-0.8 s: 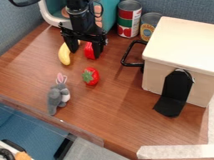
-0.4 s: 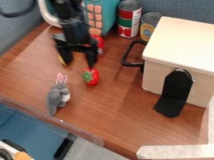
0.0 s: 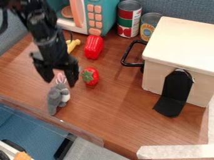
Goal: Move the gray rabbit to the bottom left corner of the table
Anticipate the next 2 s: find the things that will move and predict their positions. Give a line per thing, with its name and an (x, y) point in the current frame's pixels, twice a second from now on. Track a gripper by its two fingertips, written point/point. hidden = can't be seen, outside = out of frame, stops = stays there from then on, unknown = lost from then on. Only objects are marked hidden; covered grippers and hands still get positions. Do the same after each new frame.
gray plush rabbit: (58, 95) (58, 92) (35, 77) (21, 73) (6, 70)
black robot gripper: (48, 83)/(72, 87) (55, 90)/(74, 96) (35, 75)/(50, 79) (21, 73)/(34, 76) (6, 70)/(19, 74)

